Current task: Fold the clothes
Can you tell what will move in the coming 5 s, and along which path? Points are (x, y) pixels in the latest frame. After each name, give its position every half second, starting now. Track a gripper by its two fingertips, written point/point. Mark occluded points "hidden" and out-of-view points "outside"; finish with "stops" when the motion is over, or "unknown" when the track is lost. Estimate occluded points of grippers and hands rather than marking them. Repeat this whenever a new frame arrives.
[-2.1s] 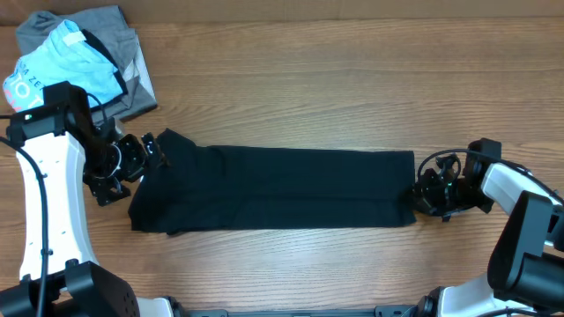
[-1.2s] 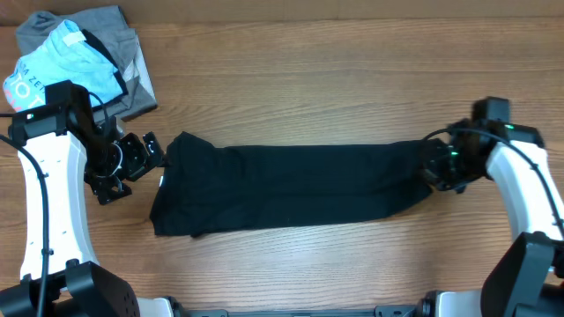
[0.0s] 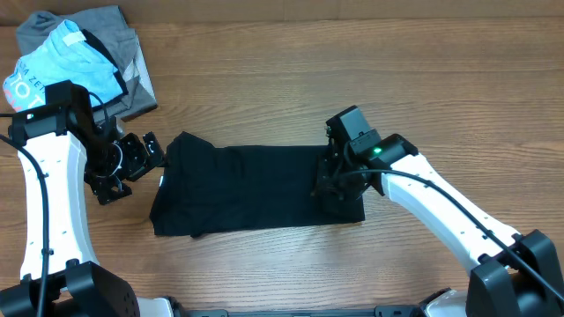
robot's right gripper: (318, 181)/(318, 181) (299, 190)/(299, 190) (288, 187)/(304, 189) (305, 167)/(310, 168) (292, 162)/(292, 162) (285, 163)/(285, 163) (309, 127)/(311, 128) (297, 169)/(298, 169) (279, 181)/(279, 181) (313, 180)/(316, 180) (302, 209)/(306, 210)

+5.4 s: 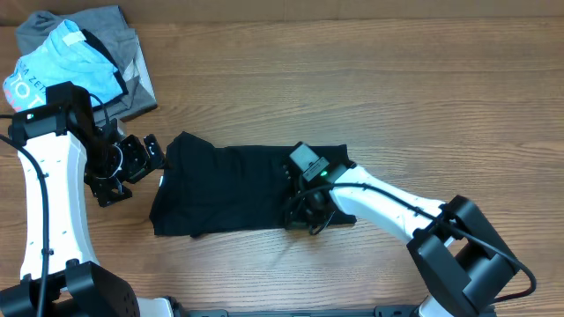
black shirt: (250, 187) (250, 187) (250, 187) (251, 187) (252, 187) (256, 188) (247, 184) (236, 178) (240, 177) (253, 178) (259, 176)
robot's left gripper: (133, 194)/(171, 167) (134, 187)/(172, 161) (136, 173)/(173, 153) (150, 174)/(181, 159) (177, 176)/(201, 162) (204, 179)/(205, 179) (174, 183)/(175, 183) (184, 143)/(185, 143) (244, 148)/(252, 148) (262, 153)/(275, 154) (303, 155)/(307, 155)
robot's right gripper: (287, 227)/(291, 227) (288, 237)/(298, 237) (309, 201)/(356, 202) (307, 200)/(354, 200) (303, 196)/(350, 196) (303, 195)/(349, 195) (298, 190)/(343, 190) (276, 191)/(316, 191) (271, 194)/(309, 195) (308, 174)/(346, 183) (316, 164)/(354, 174)

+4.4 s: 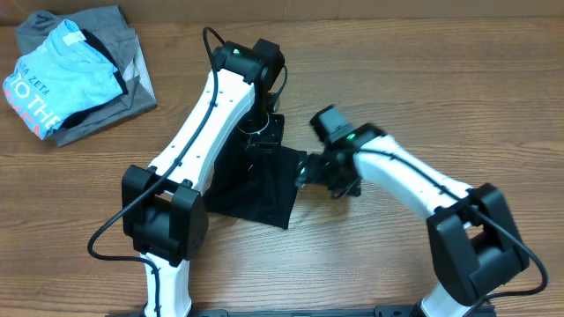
black shirt: (252, 179) (259, 176) (257, 176) (257, 176) (260, 179) (267, 183) (278, 188) (280, 188) stops
robot's left gripper: (257, 156)/(270, 156) (302, 150)/(307, 151) (206, 138)/(236, 132) (223, 170)/(252, 166) (269, 194)/(270, 194) (303, 213)/(312, 215) (313, 179)/(337, 187) (265, 145)/(307, 150) (150, 148)/(194, 128) (150, 181)/(192, 163) (153, 188)/(194, 170)
robot's right gripper: (299, 182)/(338, 189) (315, 165)/(353, 175) (339, 149)/(376, 164) (337, 149)/(374, 163) (337, 149)/(374, 163) (346, 143)/(383, 159) (353, 138)/(389, 154) (340, 136)/(374, 149) (288, 166)/(326, 165) (280, 182)/(316, 180) (304, 173)/(306, 173)

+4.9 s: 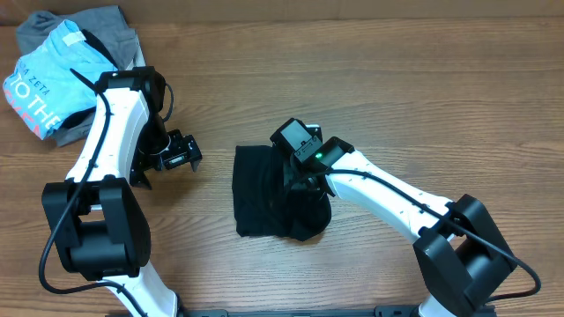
black shirt: (280, 188) (296, 182) (316, 175) (321, 173) (321, 173) (321, 173) (322, 174) (328, 174) (334, 174) stops
robot's left gripper: (152, 188)/(194, 170) (153, 188)/(194, 170) (154, 188)/(195, 170) (157, 186)/(198, 168) (165, 183)/(206, 166) stops
robot's right gripper: (299, 176)/(307, 175) (334, 163)/(334, 163) (363, 157)/(372, 158) (396, 167)/(406, 169) (331, 143)/(356, 145) (310, 173)/(329, 175) (315, 175)/(321, 176) (340, 174)/(341, 174) (350, 162)/(371, 164) (363, 113)/(386, 119) (357, 129)/(366, 132)

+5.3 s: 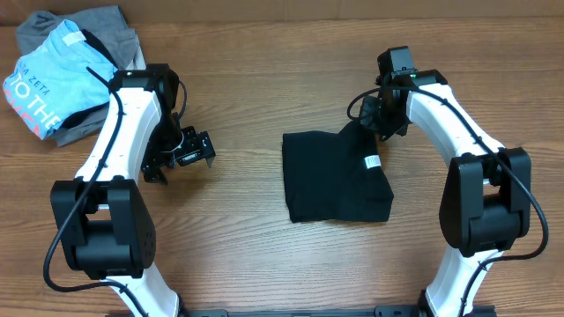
black shirt: (336, 175) (337, 175) (338, 174) (338, 174) (338, 174) (338, 174) (338, 174) (336, 177) (315, 194) (310, 197) (310, 197)
robot's left gripper: (168, 183)/(209, 166) (168, 183)/(209, 166) (169, 183)/(210, 166) (169, 183)/(210, 167) (193, 172)/(233, 159) (277, 183)/(315, 185) (280, 203)/(311, 201) (289, 210)/(290, 210) (252, 223)/(261, 222) (236, 194)/(278, 197) (253, 180)/(288, 185)
robot's right gripper: (371, 128)/(371, 128) (381, 130)/(422, 138) (366, 144)/(386, 148) (365, 196)/(379, 200) (376, 172)/(416, 187) (368, 156)/(408, 172) (367, 156)/(406, 171) stops

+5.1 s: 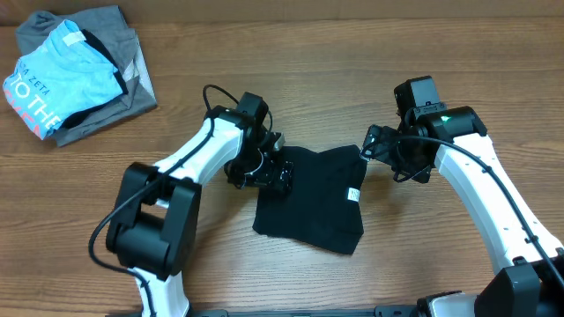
black shirt: (310, 197) (301, 184) (293, 172) (243, 129) (173, 88) (111, 56) (78, 66) (71, 74) (72, 79) stops
robot's left gripper: (254, 183)/(289, 188) (276, 185)/(293, 184) (280, 179)/(281, 179) (206, 120)/(207, 120) (146, 79)/(148, 79) (84, 48)/(85, 48) (32, 65)/(34, 64) (28, 85)/(48, 74) (12, 105)/(47, 80) outside (33, 94)/(33, 94)
robot's right gripper: (364, 155)/(402, 170) (364, 155)/(402, 170) (363, 156)/(401, 171) (363, 158)/(400, 173) (363, 161)/(401, 176) (364, 163)/(401, 178) (364, 165)/(402, 179) (366, 171)/(404, 185) (366, 172)/(404, 186) (366, 170)/(404, 185) (367, 176)/(405, 190)

